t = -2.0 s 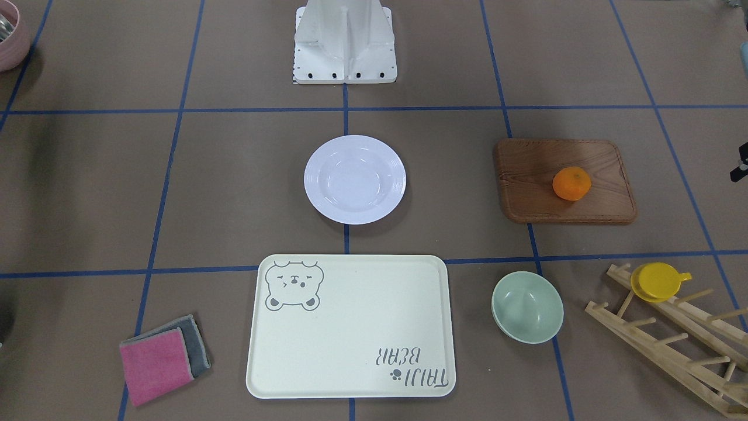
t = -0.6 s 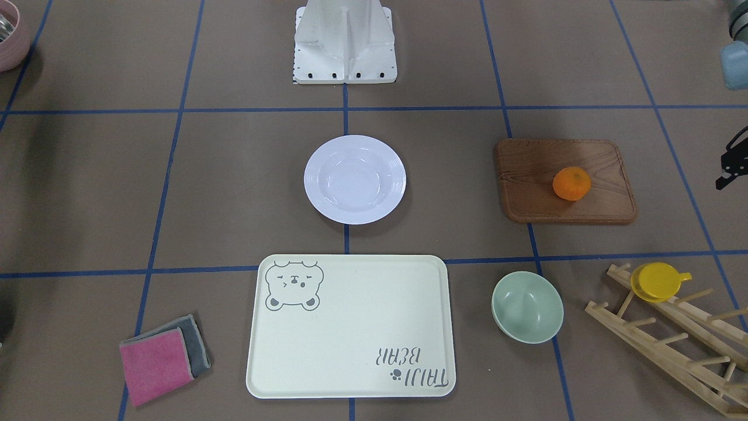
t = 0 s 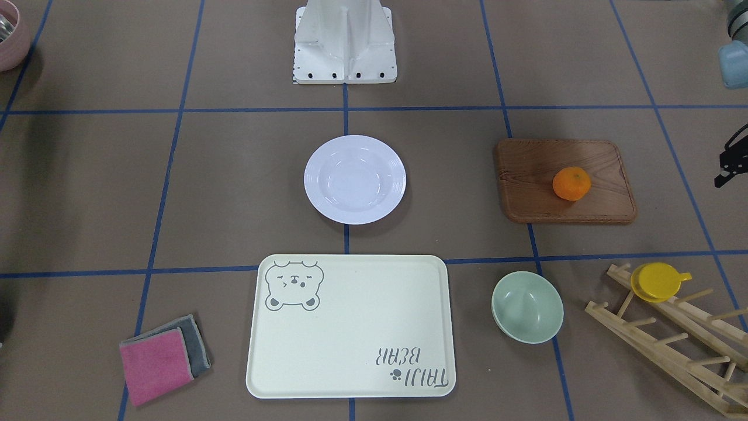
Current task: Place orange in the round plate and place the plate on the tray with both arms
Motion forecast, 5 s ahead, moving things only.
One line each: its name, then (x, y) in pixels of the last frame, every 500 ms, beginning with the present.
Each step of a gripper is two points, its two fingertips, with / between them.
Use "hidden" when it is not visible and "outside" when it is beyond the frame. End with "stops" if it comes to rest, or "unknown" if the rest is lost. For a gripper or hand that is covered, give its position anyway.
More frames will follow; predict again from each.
right gripper: (716, 185)/(747, 201) (693, 181)/(730, 197) (669, 176)/(713, 193) (645, 172)/(695, 189) (609, 170)/(657, 186) (571, 169)/(616, 184) (562, 170)/(607, 185) (556, 173)/(600, 188) (549, 177)/(590, 193) (548, 179)/(587, 194) (539, 179)/(577, 194)

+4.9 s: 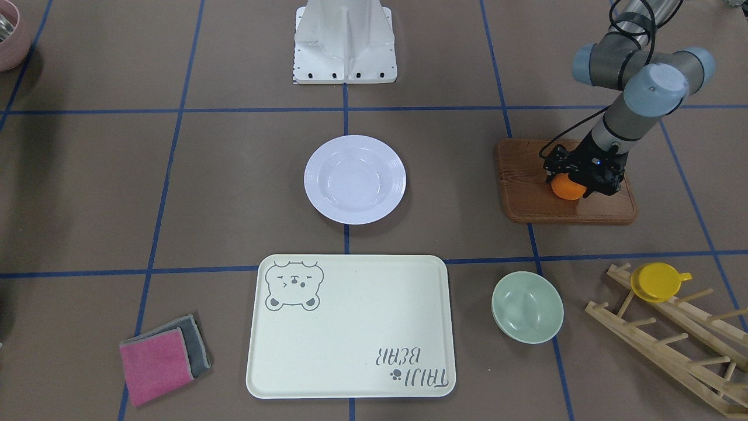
orange: (569, 184) (490, 175) (412, 167) (386, 170) (359, 174) (353, 175) stops
left gripper: outside outside outside outside (22, 192)/(0, 210) (47, 192)/(17, 210) (80, 192)/(38, 210) (164, 188)/(125, 200) (234, 177)/(203, 185) (289, 163)/(267, 169) (307, 157)/(290, 163)
right gripper: (547, 180)/(586, 195) (469, 174)/(507, 185) (392, 167)/(430, 175) (366, 170)/(404, 178) (339, 174)/(378, 181) (345, 172)/(386, 179) (361, 169)/(404, 177) (437, 181)/(481, 196) (504, 193)/(550, 213) (558, 203)/(604, 225) (576, 206)/(622, 230)

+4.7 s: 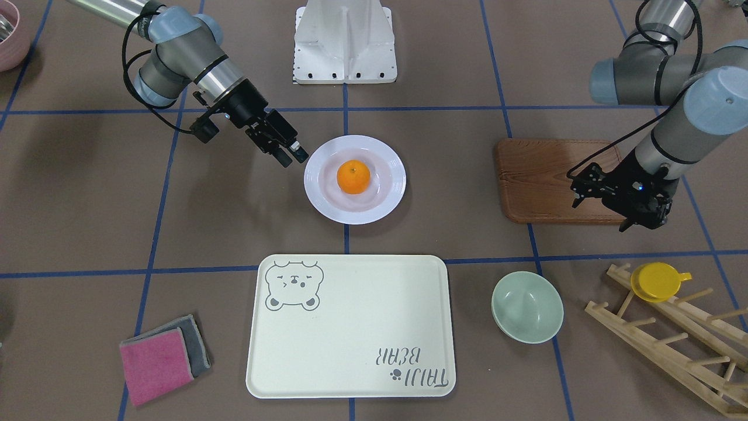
orange: (353, 177) (353, 177) (353, 177) (353, 177) (353, 177) (354, 177) (354, 178) (355, 179) (356, 193) (356, 215) (356, 243)
white round plate: (354, 179) (354, 179) (354, 179) (354, 179) (354, 179) (355, 180) (356, 180) (356, 181) (356, 183) (356, 198) (356, 226)
left gripper: (306, 159)/(288, 164) (308, 156)/(291, 162) (309, 154)/(294, 162) (309, 160)/(296, 165) (309, 166)/(299, 171) (310, 168)/(302, 173) (312, 169)/(306, 173) (314, 171)/(309, 174) (314, 170)/(310, 173) (314, 181)/(309, 185) (313, 204)/(308, 207)

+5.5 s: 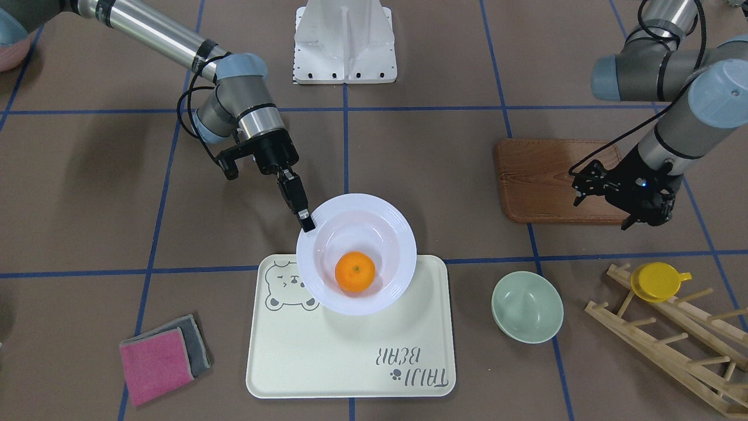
orange: (355, 272) (358, 295) (361, 318) (363, 329) (359, 324) (356, 320) stops
white round plate: (356, 254) (358, 277) (360, 300) (362, 311) stops
left gripper: (312, 227)/(307, 230) (315, 249)/(311, 253) (318, 271)/(314, 275) (323, 280)/(317, 285) (319, 252)/(309, 257) (294, 214)/(275, 223) (259, 181)/(230, 196) (167, 206)/(124, 224) (109, 222)/(57, 242) outside outside
right gripper: (576, 203)/(623, 228) (576, 203)/(623, 228) (576, 203)/(624, 227) (576, 203)/(624, 227) (576, 203)/(624, 227) (578, 204)/(627, 227) (582, 205)/(631, 228) (597, 207)/(647, 231) (607, 208)/(657, 233) outside outside

